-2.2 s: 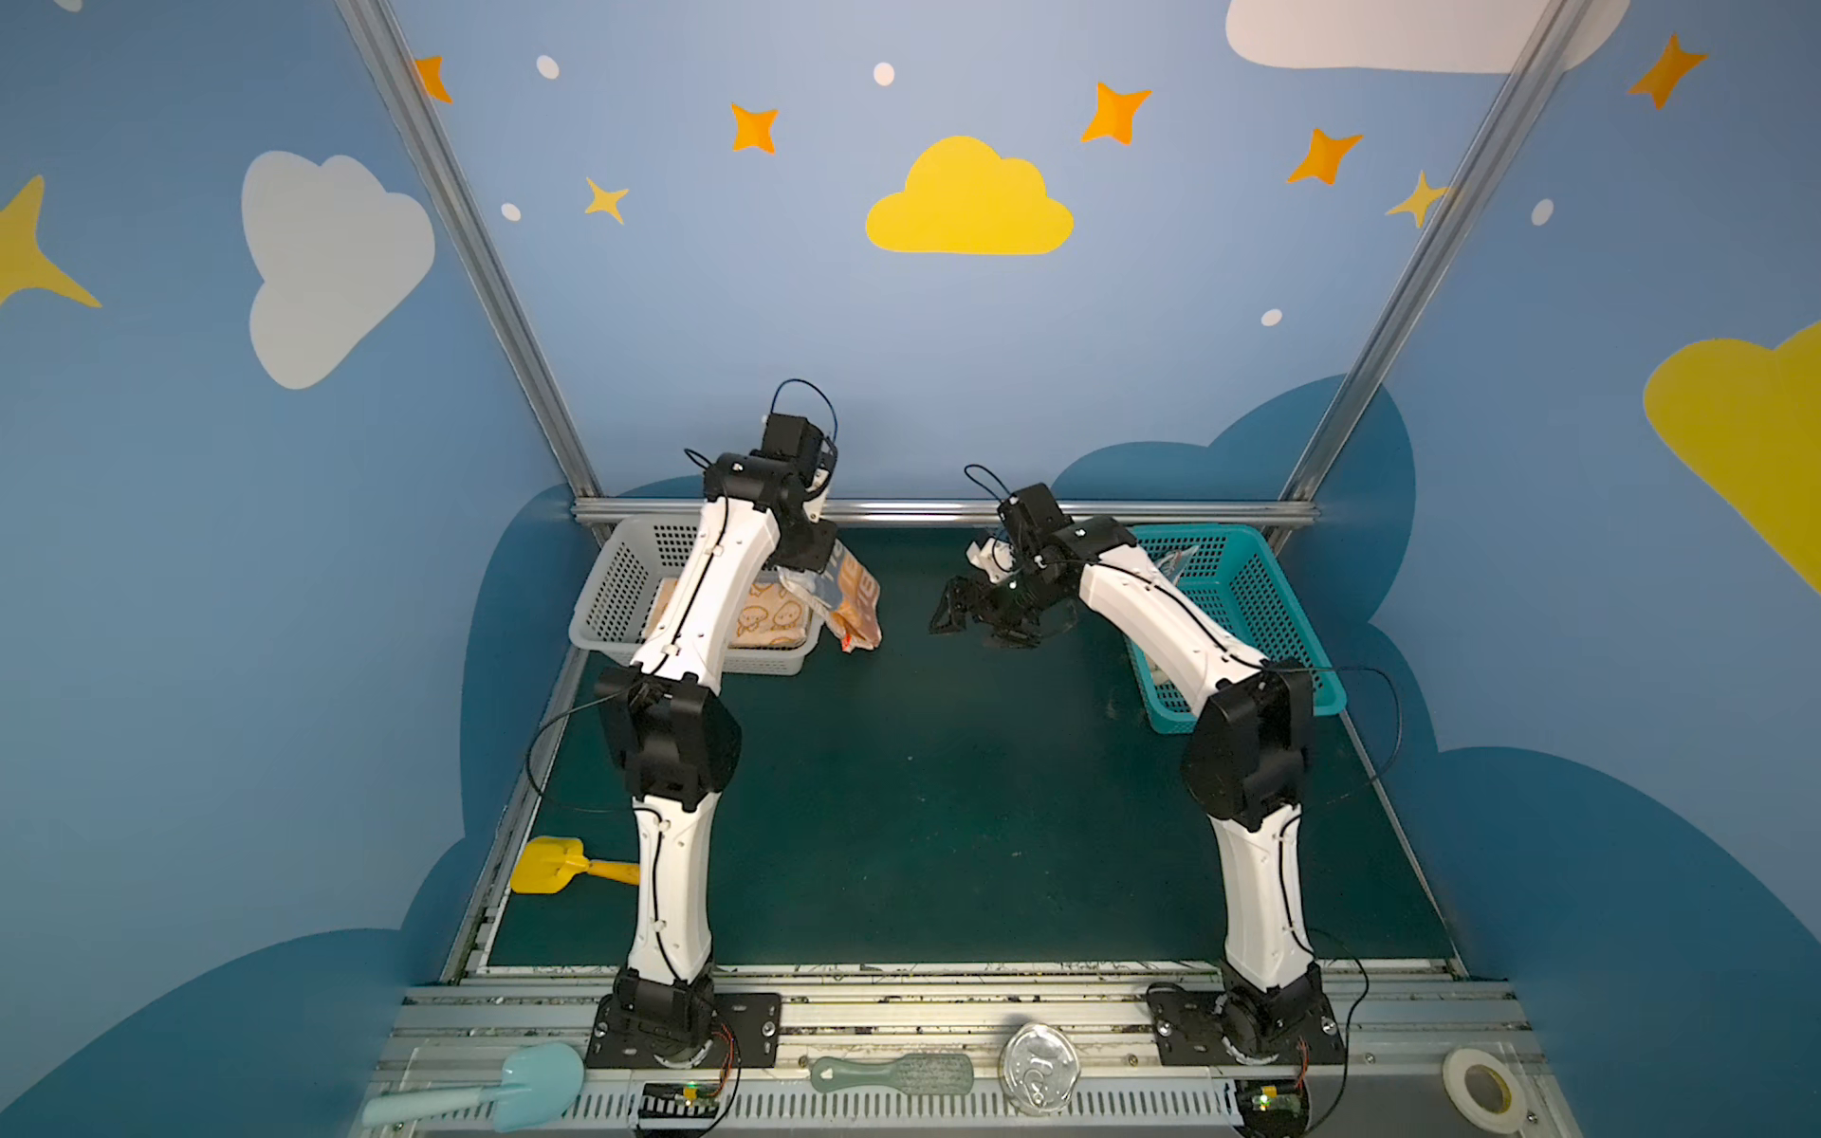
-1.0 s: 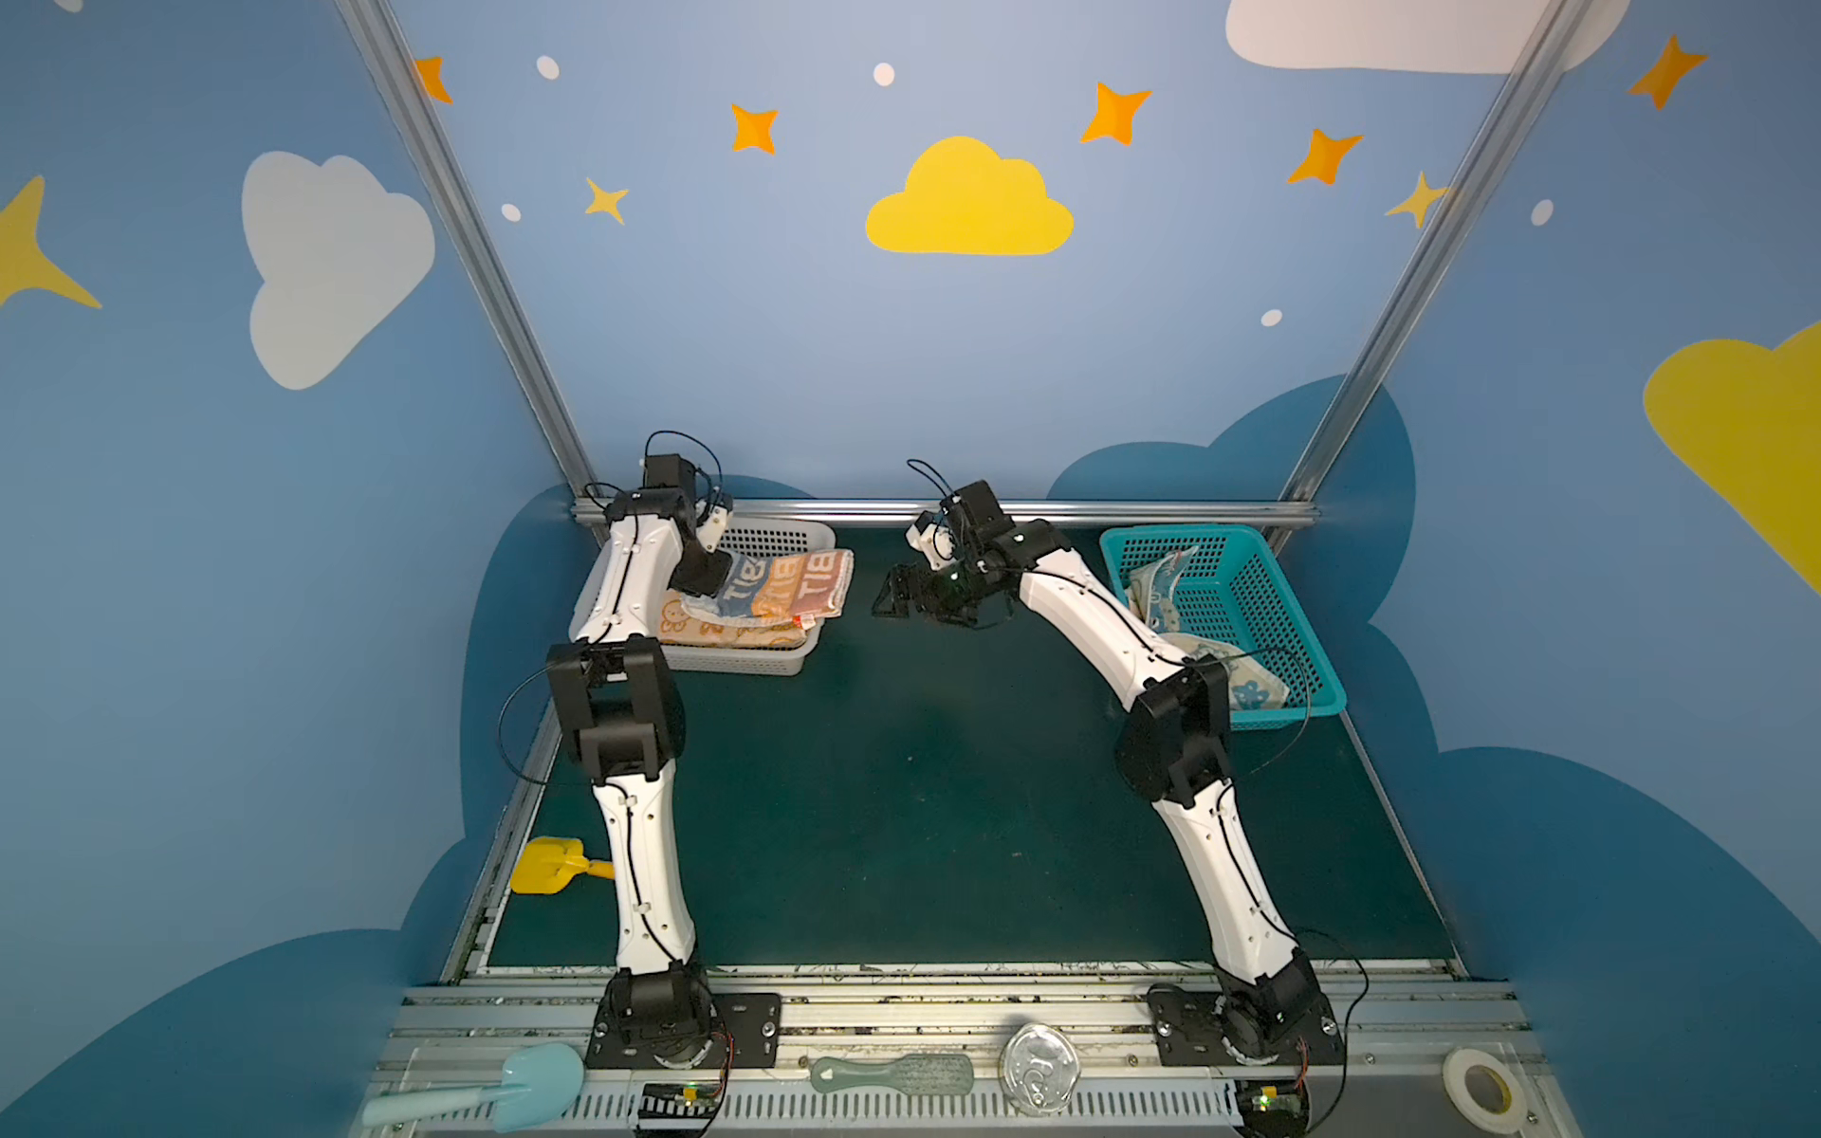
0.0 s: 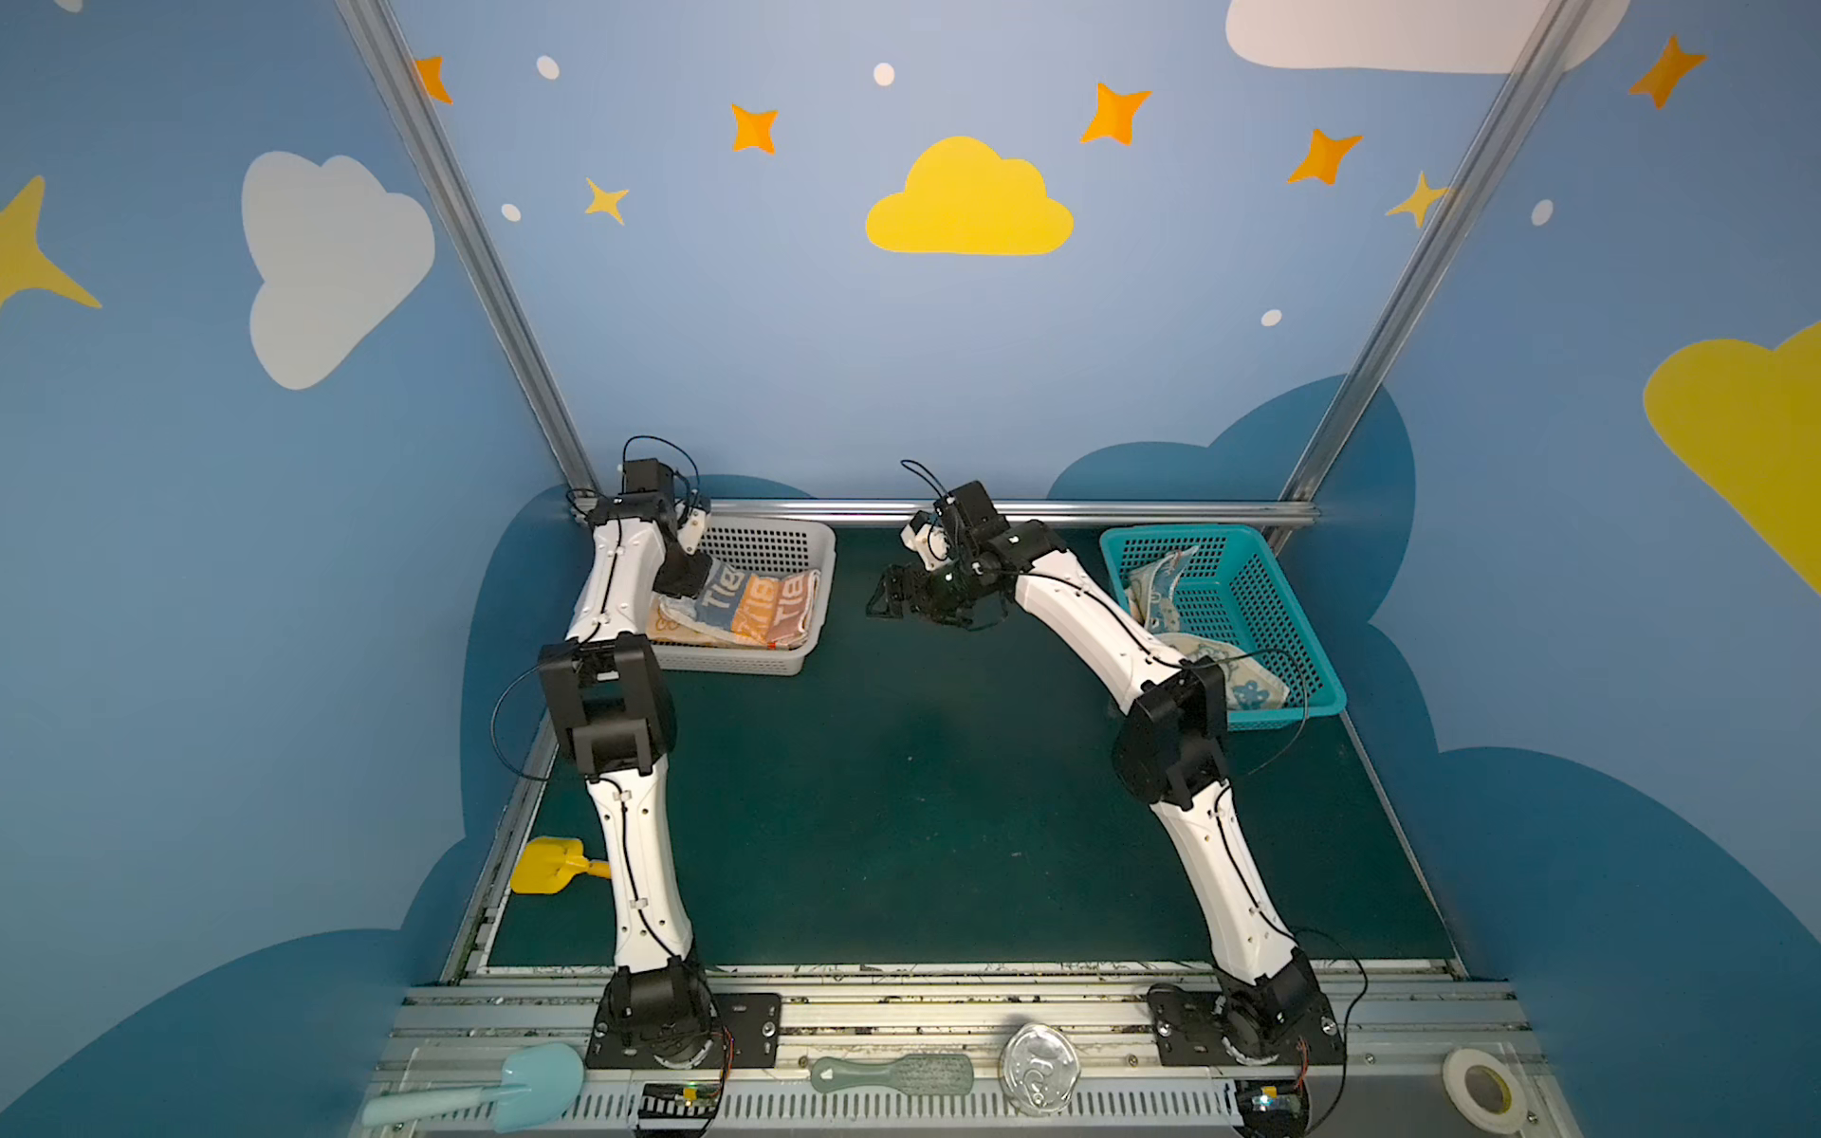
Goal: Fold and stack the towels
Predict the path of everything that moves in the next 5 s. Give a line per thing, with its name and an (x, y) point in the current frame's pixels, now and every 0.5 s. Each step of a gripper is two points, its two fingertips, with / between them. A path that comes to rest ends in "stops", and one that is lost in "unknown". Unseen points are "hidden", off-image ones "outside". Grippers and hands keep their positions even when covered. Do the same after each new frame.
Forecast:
blue and cream bunny towel: (1192, 643) (1192, 643) (1192, 643) (1192, 643) (1192, 643) (1192, 643) (1192, 646) (1170, 640) (1076, 634) (1047, 661) (1026, 683)
robot's left gripper: (678, 587)/(679, 587) (666, 585)/(666, 585) (620, 571)/(683, 585) (728, 468)/(797, 497) (929, 530)/(985, 574) (1053, 568)/(1093, 623) (1040, 572)/(1077, 627) (968, 544)/(1028, 592) (807, 634)/(887, 650) (812, 703)/(884, 709) (838, 747)/(903, 745)
robot's right gripper: (867, 611)/(914, 618) (867, 611)/(915, 618) (873, 614)/(923, 620) (1009, 571)/(1070, 581) (1182, 615)/(1244, 647) (1146, 592)/(1193, 627) (1152, 598)/(1152, 599) (1114, 532)/(1115, 532) (967, 554)/(967, 554) (916, 663)/(916, 663) (905, 669)/(932, 670)

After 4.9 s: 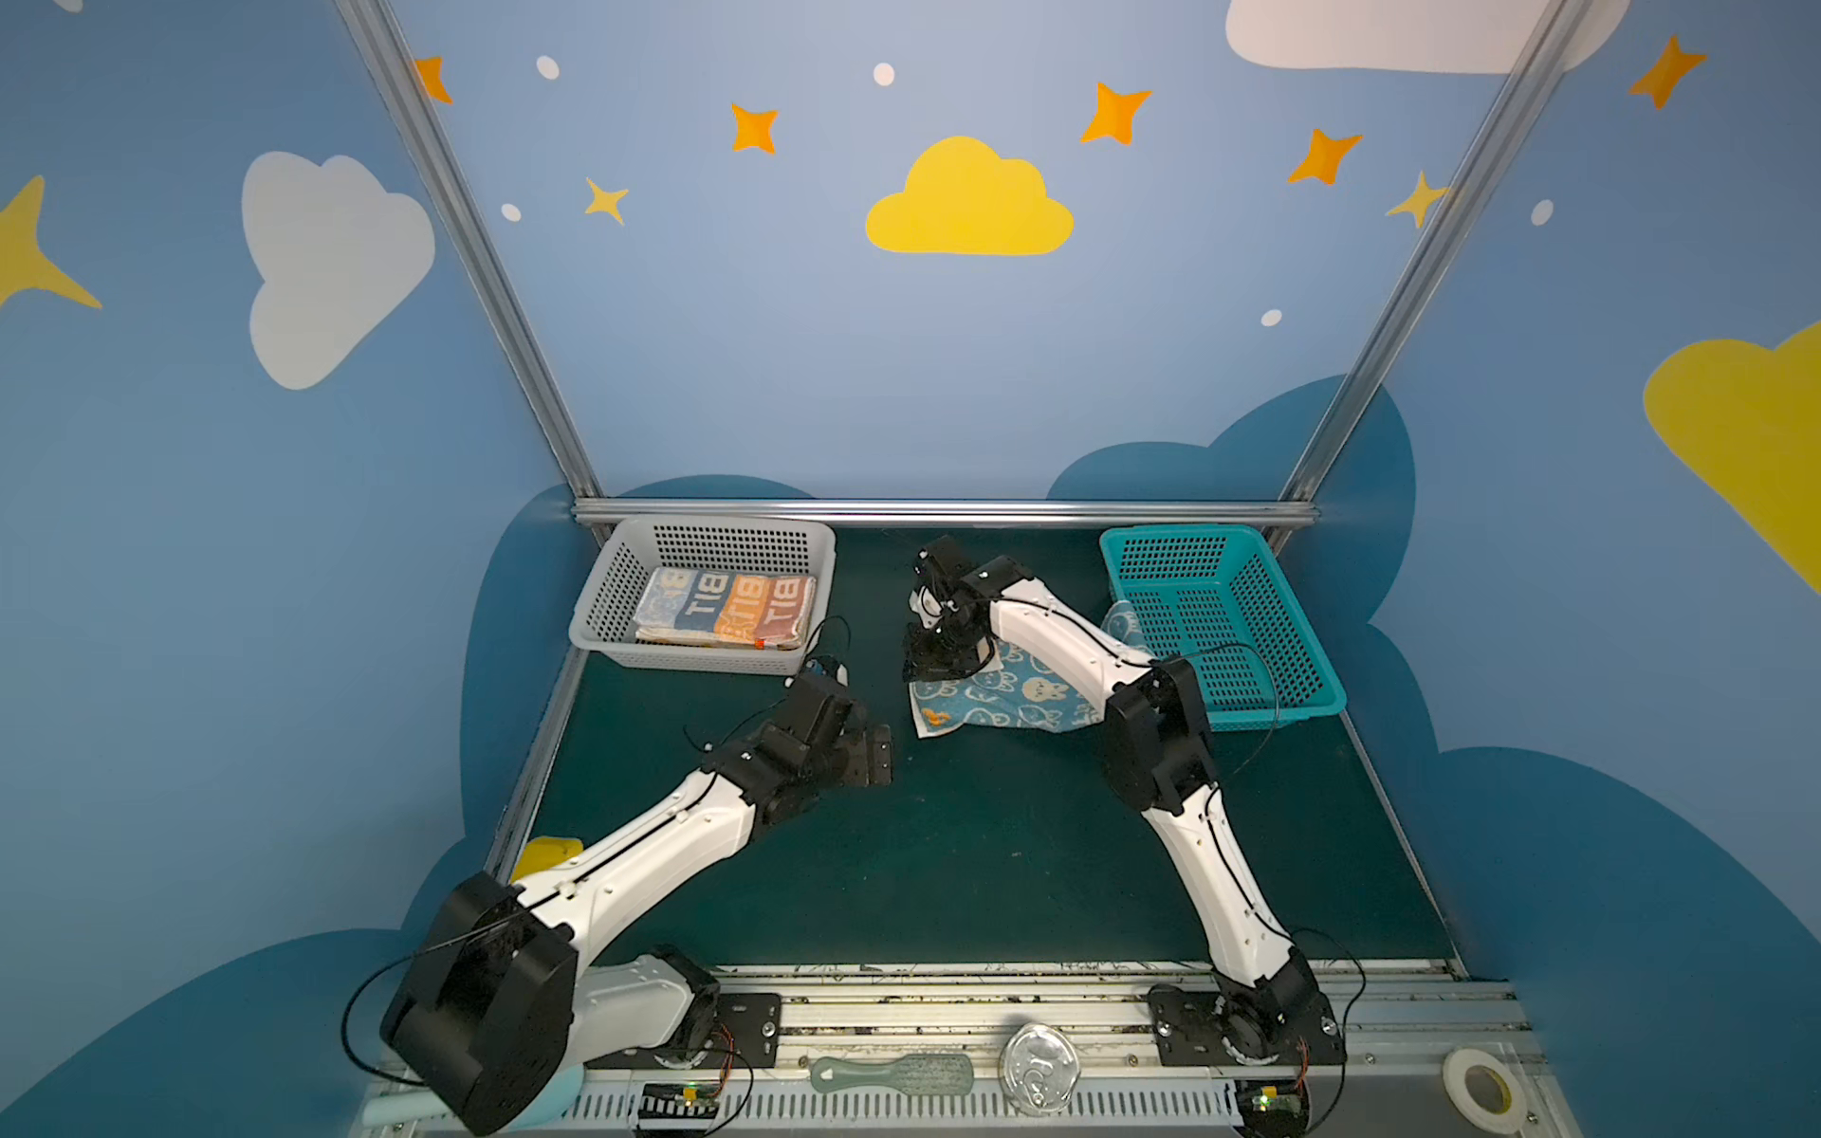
blue and cream bunny towel: (1024, 683) (1034, 682) (1045, 681) (1052, 680) (1050, 680) (1047, 680) (1045, 680) (1042, 682) (1037, 672) (1030, 605) (1012, 592)
robot's left gripper: (823, 744)/(891, 742) (889, 729)/(950, 725) (914, 732)/(949, 730) (924, 725)/(933, 724) (925, 726)/(927, 726) (928, 727)/(928, 727) (927, 734)/(927, 734) (928, 735)/(929, 735) (909, 717)/(910, 717) (861, 579)/(862, 579) (835, 483)/(836, 483)
robot's right gripper: (906, 676)/(922, 677) (972, 626)/(1018, 636) (986, 648)/(1031, 662) (977, 663)/(1014, 678) (980, 662)/(1001, 673) (980, 658)/(989, 663) (973, 643)/(988, 652) (975, 642)/(978, 644) (987, 636)/(988, 637) (1033, 511)/(1034, 511) (1075, 452)/(1076, 452)

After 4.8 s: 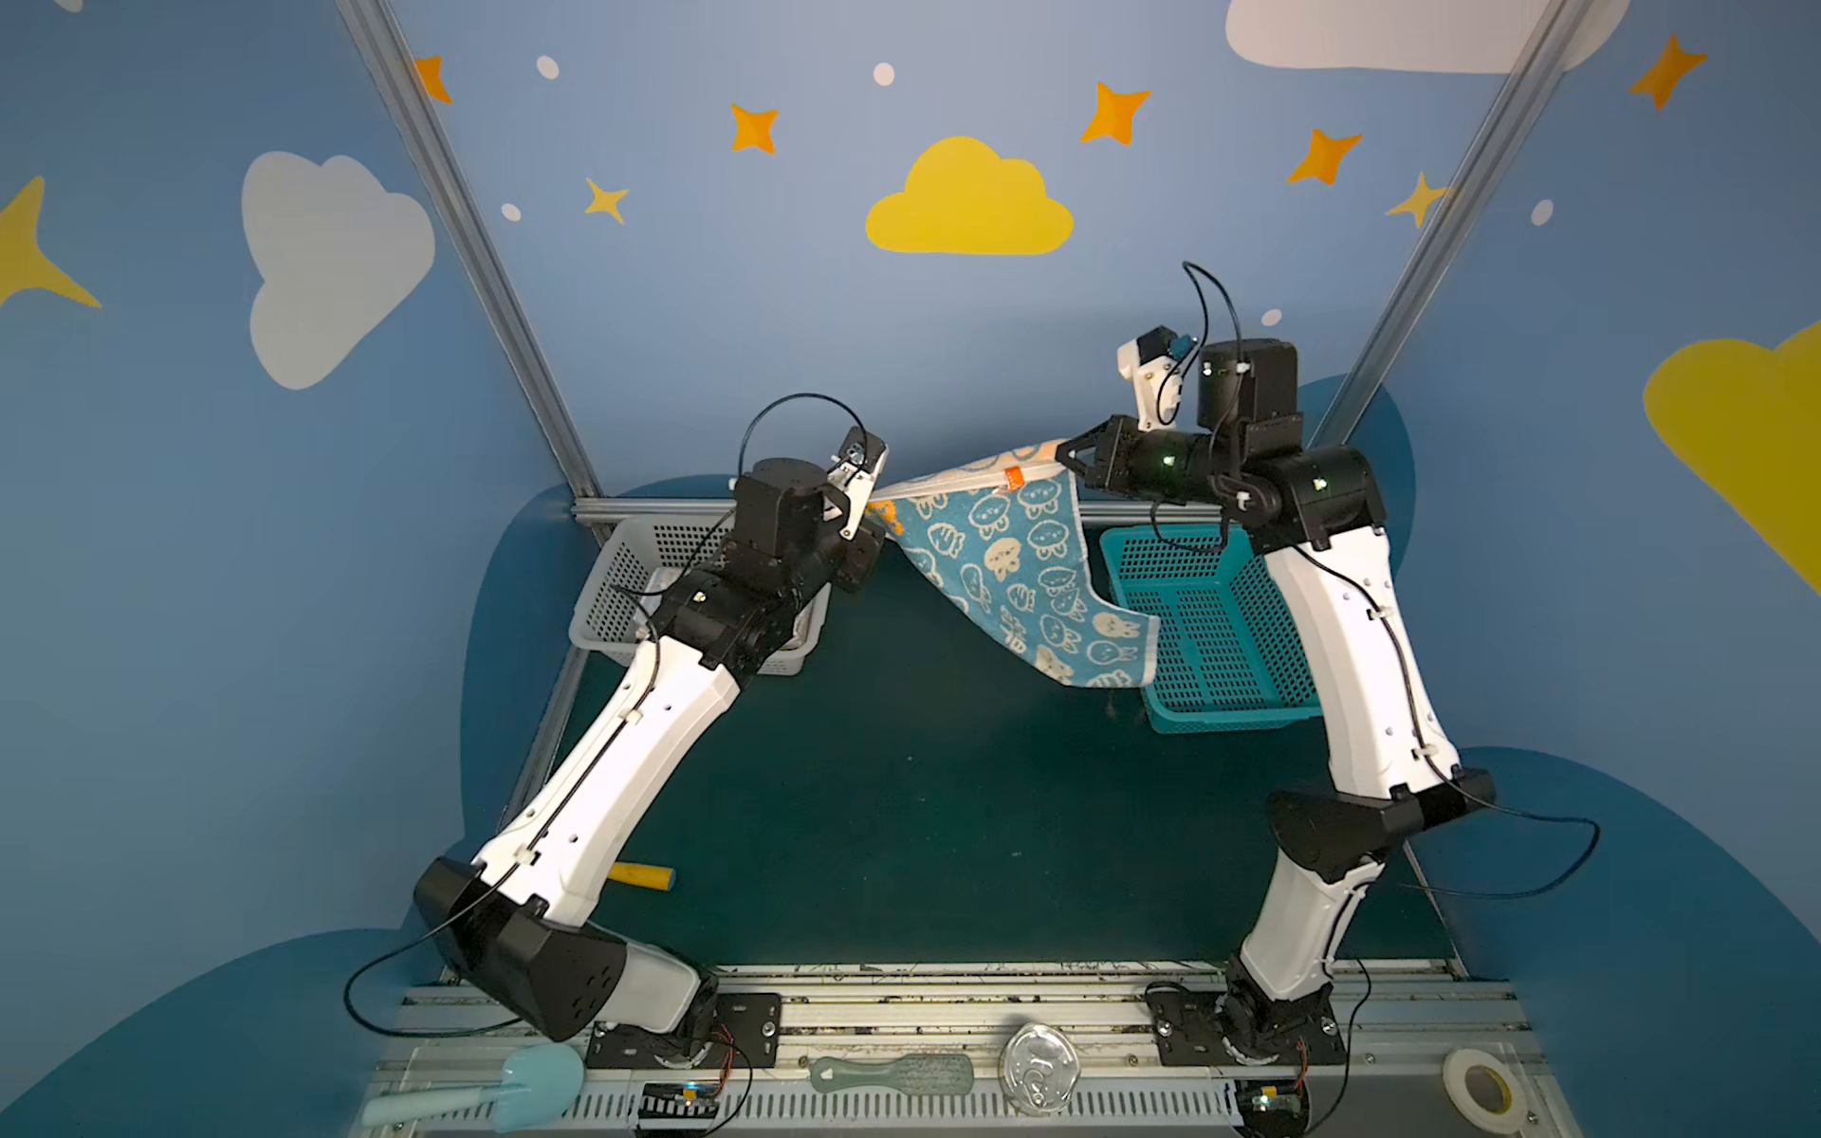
blue and cream bunny towel: (1019, 569) (1001, 626) (983, 683) (971, 695) (969, 700) (972, 714) (971, 725) (963, 719) (959, 694) stops
robot's left gripper: (848, 504)/(848, 504) (824, 511)/(824, 512) (823, 558)/(823, 558) (863, 526)/(863, 526) (882, 573)/(882, 573) (893, 653)/(893, 653) (886, 692)/(886, 692) (879, 731)/(880, 731) (875, 666)/(875, 666) (881, 676)/(881, 676) (881, 721)/(882, 721)
robot's right gripper: (1065, 449)/(1065, 449) (1103, 487)/(1104, 487) (1104, 534)/(1105, 534) (1051, 538)/(1052, 538) (1046, 581)/(1046, 581) (1057, 675)/(1058, 675) (1056, 719)/(1056, 720) (1042, 754)/(1043, 754) (1036, 685)/(1037, 686) (1051, 690)/(1052, 690) (1048, 737)/(1048, 737)

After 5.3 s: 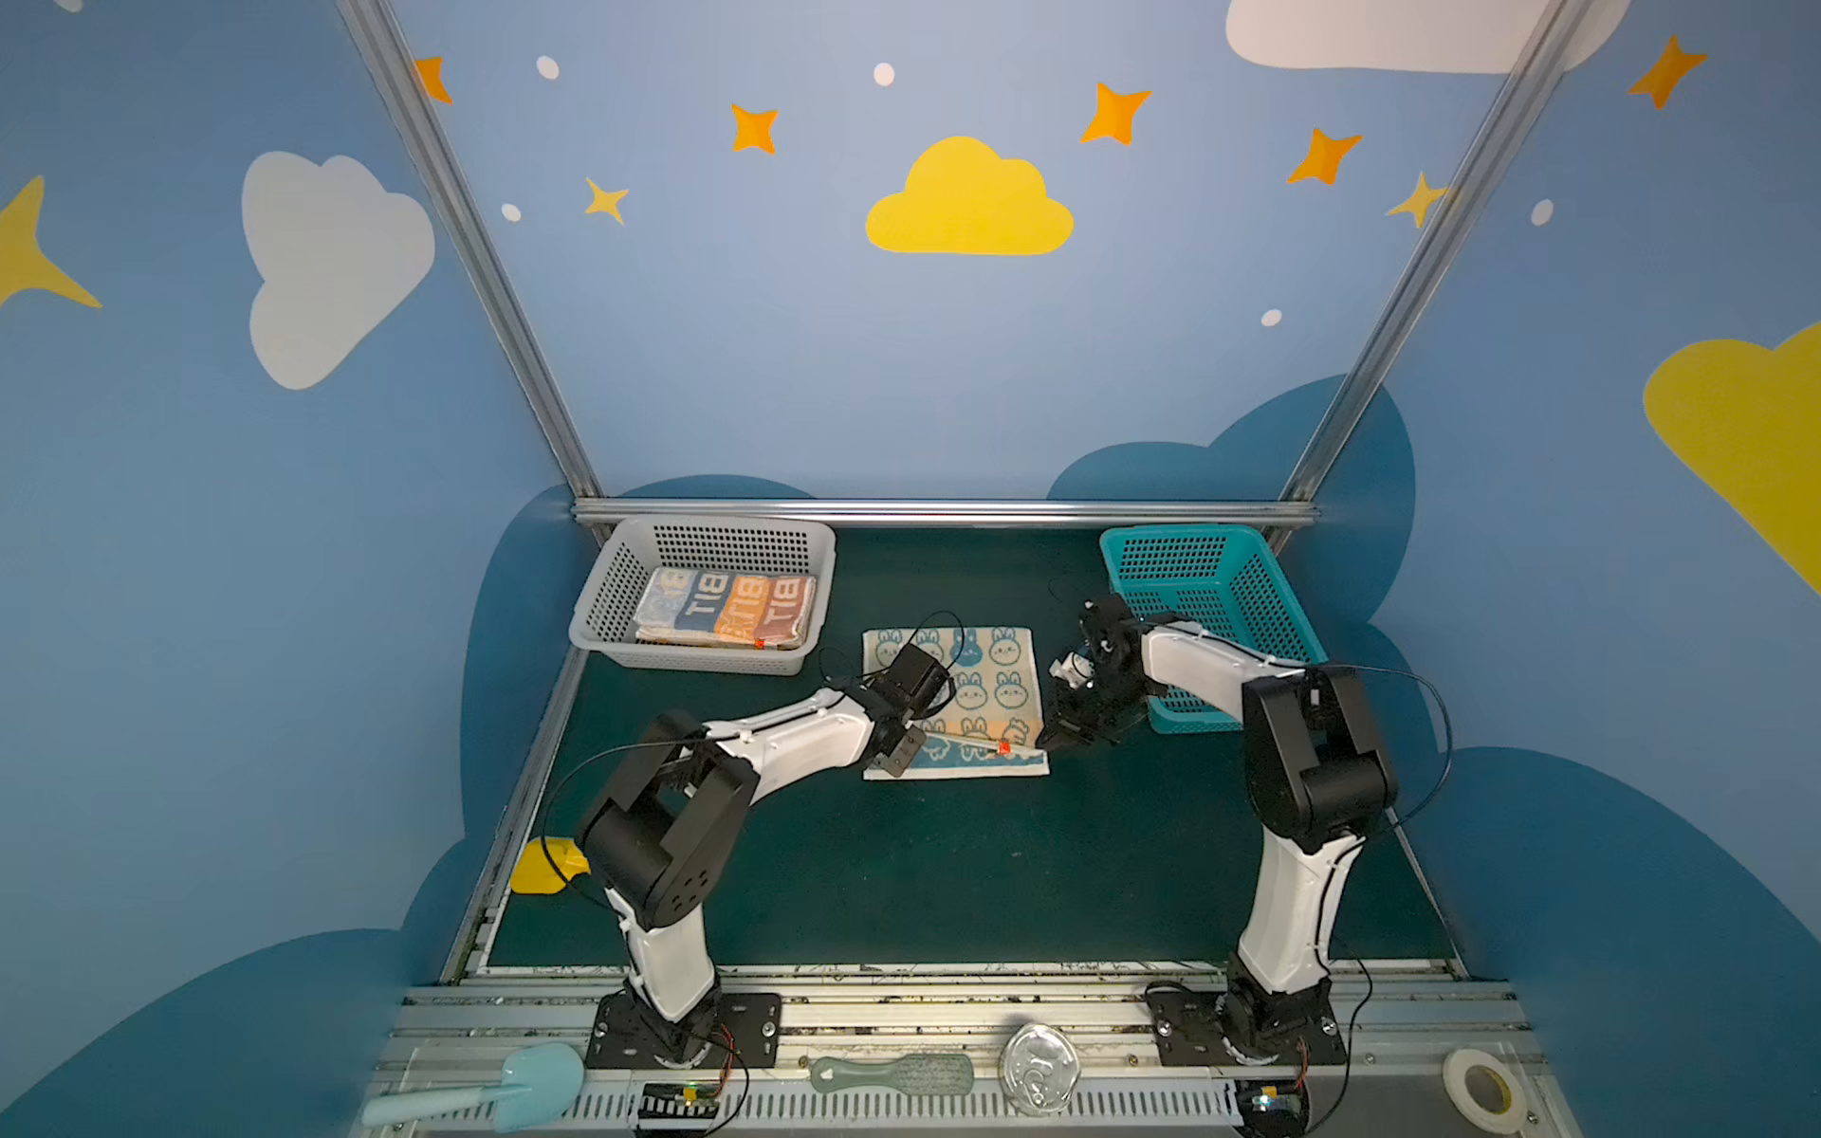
robot's left gripper: (877, 732)/(878, 732) (857, 732)/(873, 742) (834, 668)/(902, 693) (886, 688)/(952, 702) (897, 725)/(960, 732) (884, 749)/(947, 754) (884, 749)/(947, 754) (879, 730)/(944, 734) (879, 720)/(944, 722) (887, 753)/(950, 748) (882, 767)/(948, 764)
robot's right gripper: (1041, 747)/(1042, 747) (1033, 752)/(1051, 760) (1029, 736)/(1070, 751) (1027, 738)/(1070, 754) (1027, 759)/(1072, 776) (1031, 761)/(1078, 778) (1046, 752)/(1093, 772) (1013, 725)/(1054, 749) (990, 753)/(1029, 779) (992, 758)/(1030, 783) (1007, 769)/(1049, 792)

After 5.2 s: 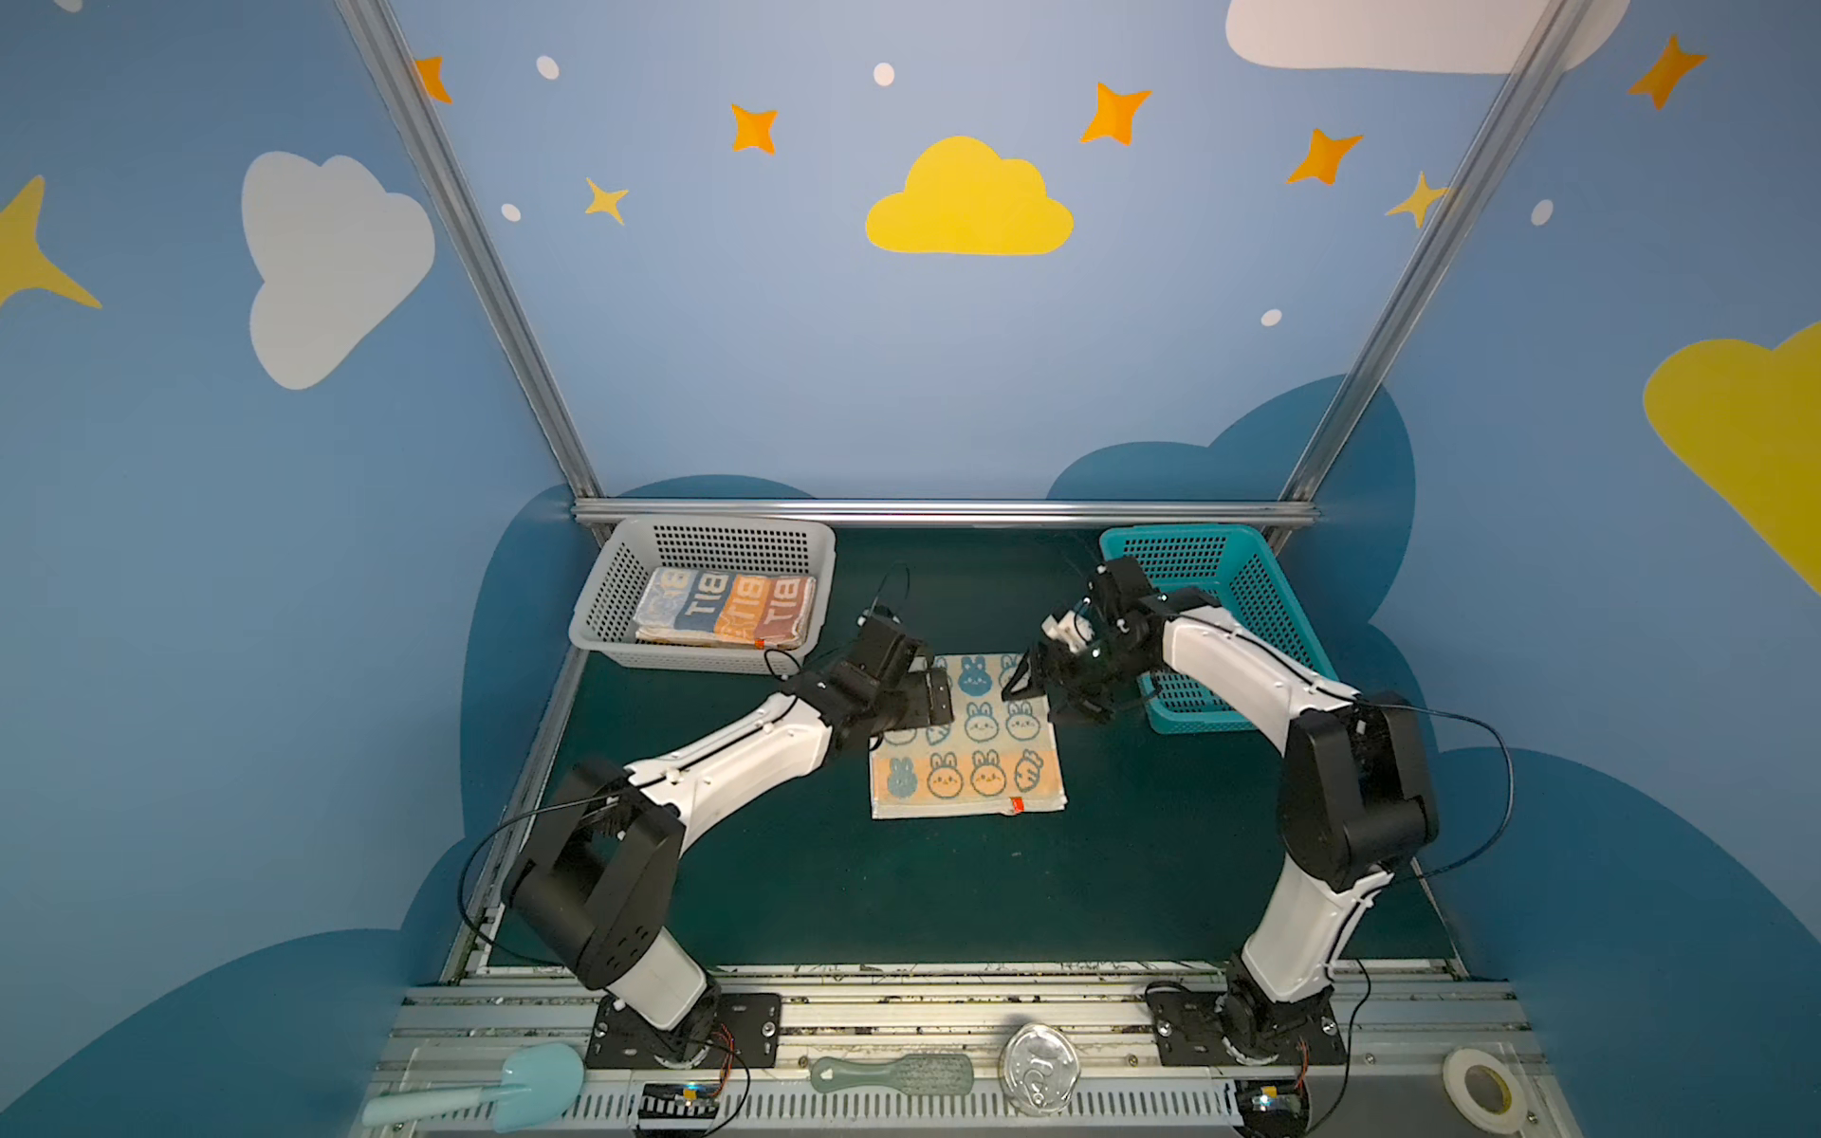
robot's left gripper: (879, 698)/(944, 690) (889, 663)/(945, 648) (879, 666)/(933, 652) (873, 640)/(931, 636) (864, 644)/(924, 643) (862, 647)/(922, 647) (853, 655)/(911, 654) (857, 656)/(896, 656) (867, 658)/(882, 659) stops
robot's right gripper: (1006, 696)/(1048, 717) (987, 632)/(1024, 657) (996, 640)/(1035, 663) (1017, 634)/(1060, 646) (1020, 660)/(1051, 662) (1023, 658)/(1041, 658) stops

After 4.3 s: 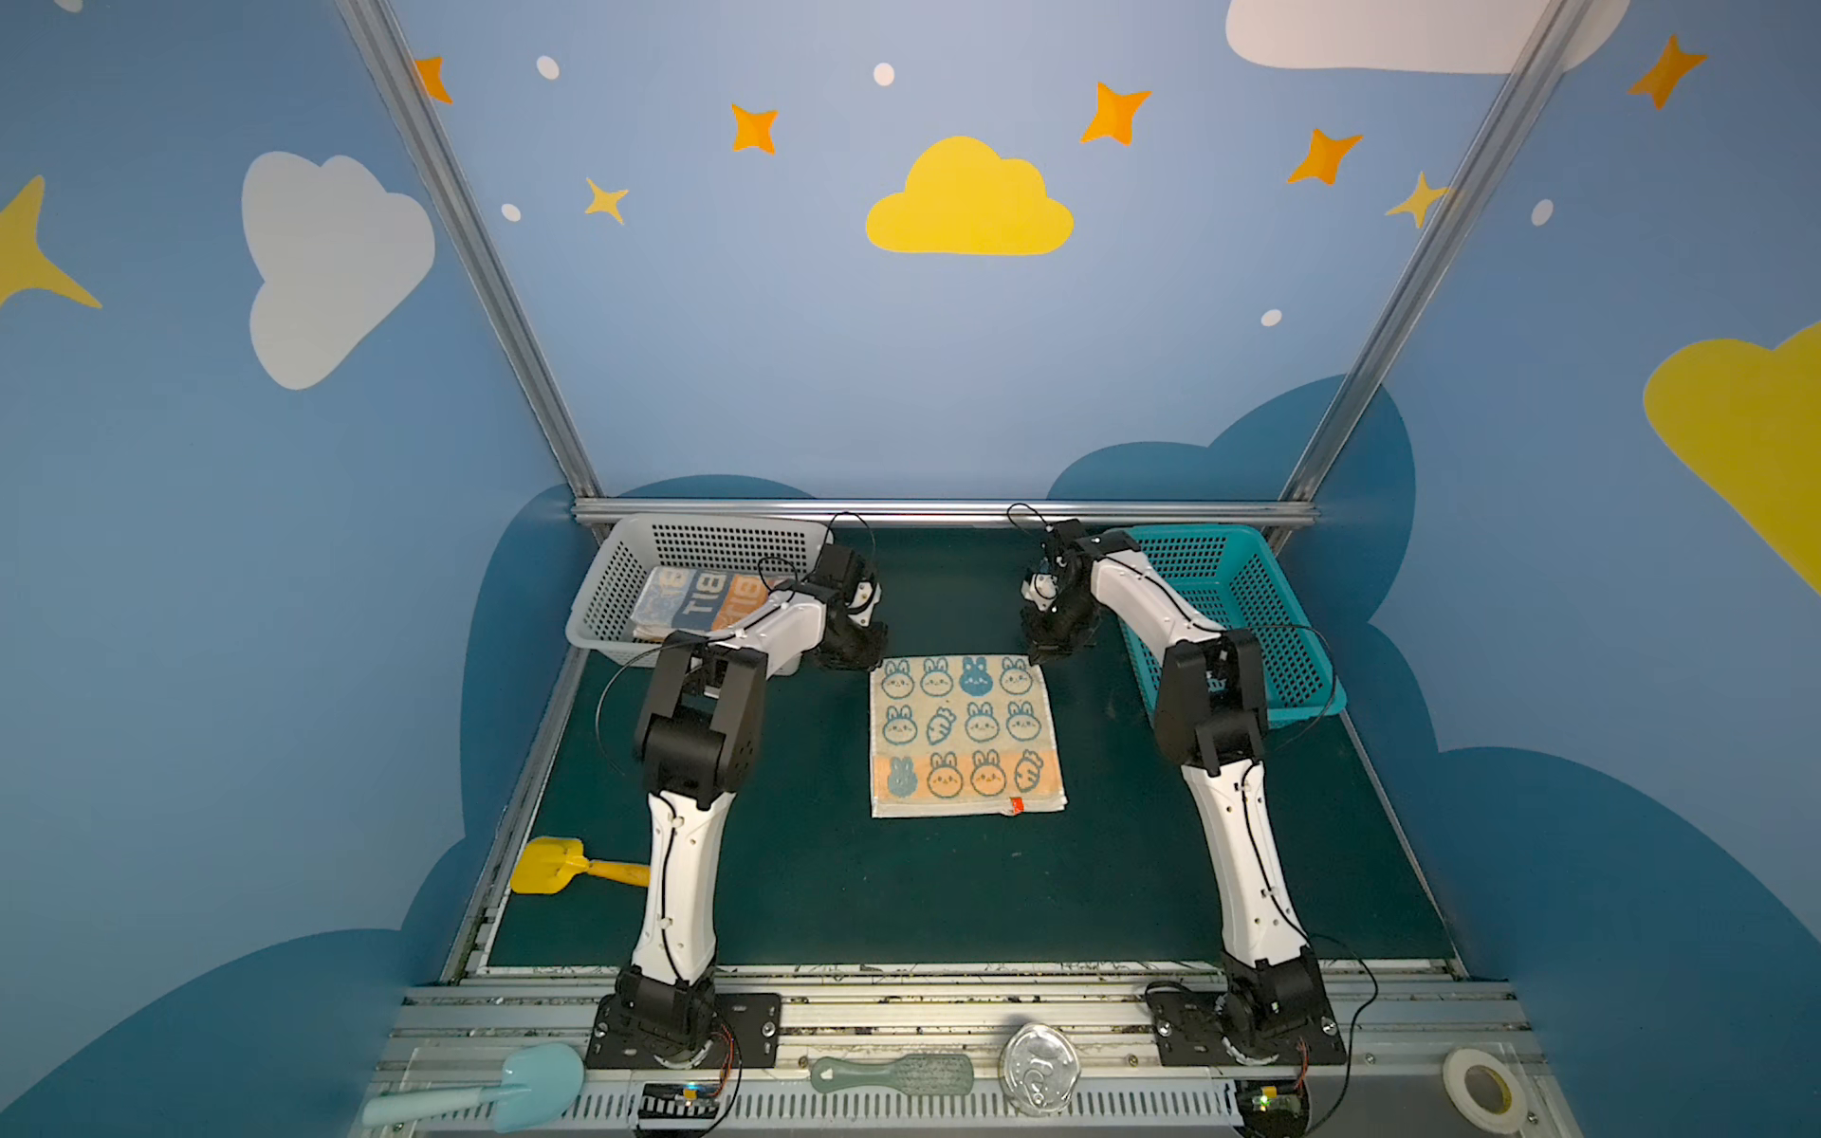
robot's left gripper: (872, 659)/(881, 660) (876, 660)/(876, 660) (877, 657)/(877, 657) (870, 651)/(870, 651) (868, 723)/(868, 723) (877, 738)/(877, 738) (873, 666)/(874, 666) (875, 714)/(875, 714) (875, 717)/(881, 717) (878, 692)/(925, 693) (904, 722)/(964, 719)
robot's right gripper: (1031, 661)/(1031, 661) (1033, 661)/(1033, 661) (1035, 658)/(1035, 658) (1046, 656)/(1046, 656) (1051, 747)/(1051, 747) (1040, 759)/(1040, 759) (1046, 689)/(1046, 689) (1058, 730)/(1058, 730) (1054, 754)/(1055, 754) (1040, 719)/(1067, 728) (1016, 762)/(1044, 780)

